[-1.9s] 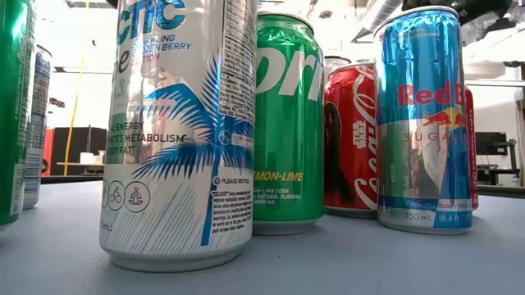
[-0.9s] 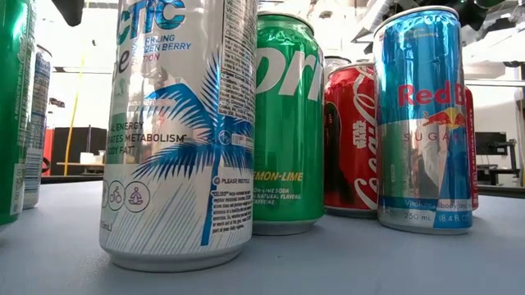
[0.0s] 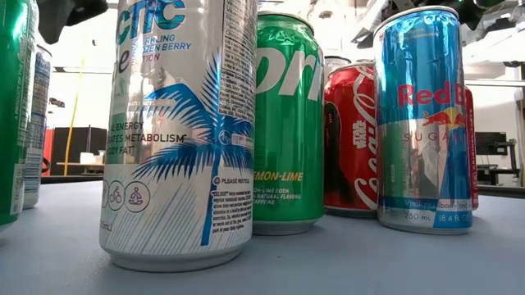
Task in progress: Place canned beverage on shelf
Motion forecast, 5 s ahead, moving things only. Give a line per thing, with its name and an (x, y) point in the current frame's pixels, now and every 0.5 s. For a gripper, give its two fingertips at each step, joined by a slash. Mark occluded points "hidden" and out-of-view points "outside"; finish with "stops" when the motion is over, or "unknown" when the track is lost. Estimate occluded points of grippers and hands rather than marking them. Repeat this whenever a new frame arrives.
blue and silver Red Bull can: (17, 125) (17, 125) (17, 125) (17, 125) (20, 125) (24, 124) (69, 99) hidden hidden hidden hidden
robot's left gripper: (68, 20)/outside (82, 38)/outside (74, 42)/outside (70, 58)/outside (80, 63)/outside (73, 63)/(3, 42) (119, 52)/(87, 29) outside outside (211, 18)/(213, 11) (225, 37)/(234, 34)
robot's right gripper: (357, 47)/(359, 68) (357, 47)/(359, 68) (356, 50)/(359, 71) (349, 63)/(353, 83) (349, 63)/(353, 84) (348, 62)/(352, 83) (347, 54)/(352, 77) (348, 49)/(352, 73) stops

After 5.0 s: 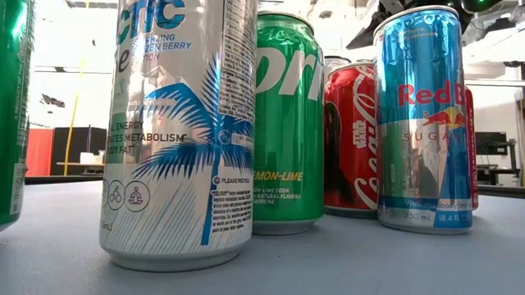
robot's left gripper: (225, 37)/(234, 34) (222, 42)/(234, 40) (227, 47)/(240, 45) (225, 51)/(238, 49) (226, 51)/(239, 50) (226, 51)/(238, 50) (227, 50)/(241, 49) (224, 39)/(238, 37) (225, 15)/(228, 10) (236, 41)/(236, 41) (236, 59)/(236, 59)

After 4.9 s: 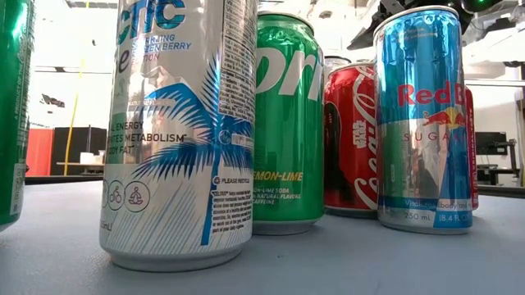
robot's left gripper: (235, 56)/(235, 56) (233, 69)/(233, 69) (229, 73)/(229, 73) (223, 70)/(223, 70) outside outside outside outside outside outside outside
robot's right gripper: (348, 49)/(351, 73) (348, 49)/(351, 73) (348, 49)/(351, 73) (348, 48)/(351, 72) (349, 36)/(347, 64) (355, 1)/(348, 36) outside/(350, 28) outside/(349, 27) outside/(348, 30) outside/(347, 32) (357, 1)/(347, 33)

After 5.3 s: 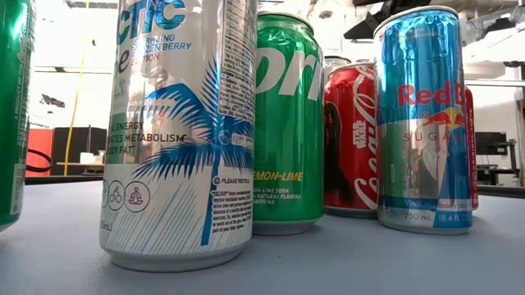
robot's right gripper: (355, 3)/(346, 34) (347, 7)/(343, 35) (343, 10)/(343, 39) (343, 10)/(343, 38) (343, 9)/(342, 37) (341, 5)/(341, 35) stops

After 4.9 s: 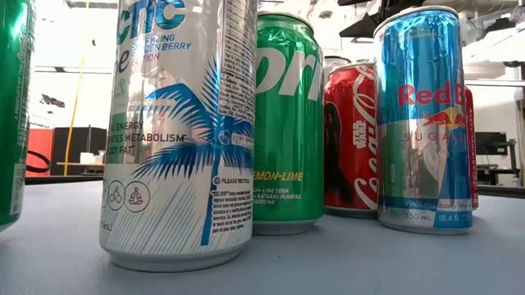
robot's left gripper: outside outside (223, 16)/outside (254, 16)/(253, 5) (260, 20)/(256, 13) (260, 45)/(254, 39) (260, 48)/(255, 44) (265, 46)/(261, 44) (262, 34)/(257, 29) (245, 21)/(238, 9) (243, 30)/(235, 16)

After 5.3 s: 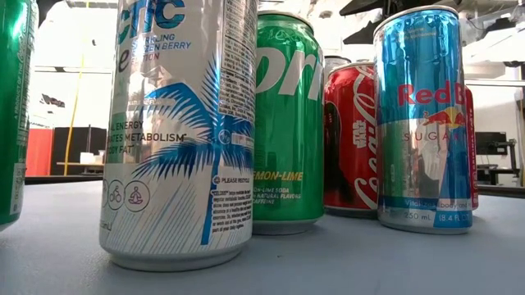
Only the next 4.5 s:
robot's left gripper: (243, 34)/(237, 22) (247, 35)/(244, 24) (248, 35)/(244, 26) (255, 45)/(252, 38) (258, 45)/(254, 40) (265, 42)/(261, 41) (260, 45)/(257, 43) (260, 44)/(257, 44) (268, 36)/(266, 35) outside
robot's right gripper: (341, 14)/(344, 40) (341, 15)/(343, 40) (335, 26)/(339, 51) (335, 27)/(338, 51) (335, 27)/(338, 51) (335, 27)/(338, 51) (335, 27)/(338, 51) (335, 27)/(338, 51) (335, 27)/(338, 51) (303, 23)/(306, 46)

